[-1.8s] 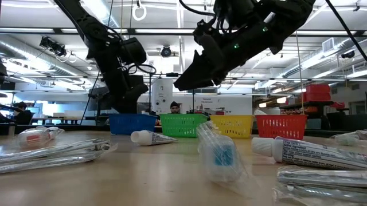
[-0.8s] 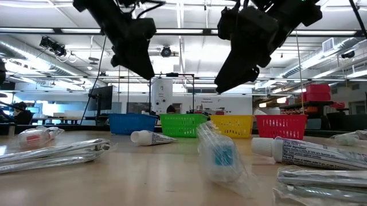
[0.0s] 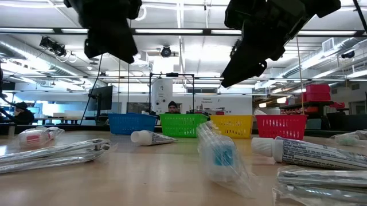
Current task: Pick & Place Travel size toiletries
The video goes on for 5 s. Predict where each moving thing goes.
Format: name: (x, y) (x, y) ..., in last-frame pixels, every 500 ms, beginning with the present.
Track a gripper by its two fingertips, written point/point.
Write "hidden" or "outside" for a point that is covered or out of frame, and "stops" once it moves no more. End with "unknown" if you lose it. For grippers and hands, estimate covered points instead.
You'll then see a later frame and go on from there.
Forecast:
wrapped metal nail clipper: hidden hidden hidden hidden hidden hidden hidden hidden hidden (165, 65) (170, 80)
robot's left gripper: (132, 61)/(135, 54) (12, 78)/(15, 72) outside outside outside outside outside outside (76, 80)/(77, 81) (159, 72)/(160, 72) (181, 91)/(183, 90)
robot's right gripper: (223, 78)/(222, 85) (217, 79)/(217, 82) (194, 65)/(195, 67) (188, 64)/(190, 66) (184, 56)/(186, 59) (184, 56)/(186, 59) (183, 55)/(185, 58) (183, 55)/(185, 58) (192, 66)/(193, 71) (218, 91)/(219, 95) (217, 87)/(219, 92)

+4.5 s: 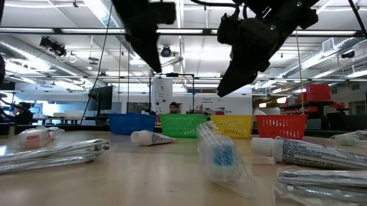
wrapped metal nail clipper: (165, 65) (170, 80) (175, 94) (181, 109) hidden hidden hidden hidden hidden hidden hidden
white toothpaste tube: (310, 153) (310, 153) (310, 153) (310, 153) (310, 153) (310, 153) (310, 153) (310, 153) (310, 153) (307, 152) (270, 118)
robot's left gripper: (159, 72)/(160, 72) (181, 91)/(183, 90) (175, 107)/(177, 107) (178, 115)/(180, 115) (178, 114)/(183, 114) (181, 88)/(186, 86) (180, 90)/(185, 87) (179, 91)/(183, 89) (178, 93)/(182, 91) (176, 94)/(181, 92) (155, 77)/(159, 76)
robot's right gripper: (218, 91)/(219, 95) (217, 87)/(219, 92) (207, 78)/(210, 84) (205, 76)/(208, 82) (205, 77)/(208, 82) (232, 75)/(229, 86) outside/(218, 31) (300, 79)/(286, 104) (293, 157)/(278, 155) (287, 164)/(279, 160) (268, 136)/(264, 136)

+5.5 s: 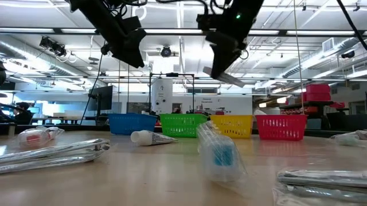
white toothpaste tube: (224, 77) (225, 108) hidden hidden hidden hidden hidden hidden hidden hidden hidden
robot's right gripper: (213, 78)/(216, 77) (216, 108)/(220, 108) (219, 116)/(225, 114) (230, 97)/(237, 96) (280, 88)/(291, 88) (342, 105)/(355, 98) (359, 115)/(366, 107) (333, 115)/(345, 116) (329, 120)/(345, 122) (347, 131)/outside (357, 137)/outside

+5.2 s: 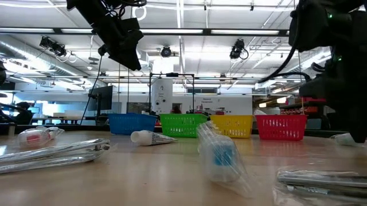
wrapped green toothbrush: (354, 138) (350, 138) (331, 126) (259, 88) (259, 93) (267, 104) (267, 114) (268, 118) stops
robot's left gripper: (135, 69)/(140, 69) (135, 69)/(140, 69) (135, 69)/(140, 68) (137, 68)/(142, 67) (138, 67)/(143, 66) (138, 66)/(143, 66) (138, 66)/(143, 66) (141, 65)/(145, 64) (143, 66)/(147, 63) (139, 62)/(142, 57) (124, 64)/(127, 59)
robot's right gripper: (363, 144)/outside (364, 150)/outside (327, 131)/(329, 131) (248, 82)/(249, 83) (252, 88)/(254, 88) (264, 107)/(266, 107) (260, 108)/(267, 108) (229, 86)/(236, 89) (213, 66)/(217, 74) (217, 63)/(216, 71) (217, 63)/(216, 71)

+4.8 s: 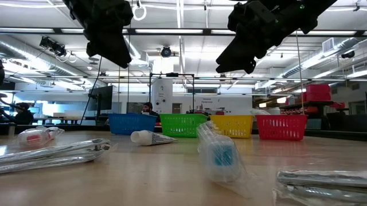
robot's left gripper: (127, 67)/(130, 62) (120, 60)/(121, 54) (133, 31)/(133, 16) (89, 29)/outside outside (92, 22)/outside (87, 94)/(85, 88) (82, 133)/(82, 133) (69, 158)/(71, 161) (68, 158)/(68, 162) (63, 159)/(63, 161)
robot's right gripper: (216, 63)/(216, 71) (216, 63)/(216, 71) (216, 62)/(216, 70) (216, 62)/(217, 71) (215, 61)/(217, 71) (214, 59)/(215, 69) (214, 59)/(216, 69) (214, 60)/(216, 70) (212, 57)/(215, 68) stops

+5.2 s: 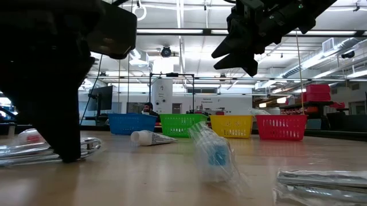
wrapped metal nail clipper: (48, 152) (97, 134) (146, 116) (185, 111) hidden hidden hidden hidden hidden hidden hidden
wrapped blue toothbrush: (215, 154) (215, 154) (215, 154) (213, 153) (209, 153) stops
robot's left gripper: (74, 157)/(76, 159) (142, 82)/(146, 82) (184, 87)/(188, 86) (191, 108)/(194, 108) (189, 119)/(193, 120) (181, 112)/(184, 113) (160, 57)/(162, 56) (141, 62)/(141, 60) (140, 64)/(140, 62) (144, 59)/(144, 57) (145, 57)/(145, 55)
robot's right gripper: (212, 57)/(214, 67) (222, 63)/(223, 74) (232, 85)/(231, 89) (223, 75)/(222, 79) (218, 69)/(218, 75) (217, 68)/(218, 74) (218, 68)/(218, 74) (221, 64)/(217, 67) (190, 41)/(185, 48) (164, 97)/(156, 101) (158, 139)/(147, 136)

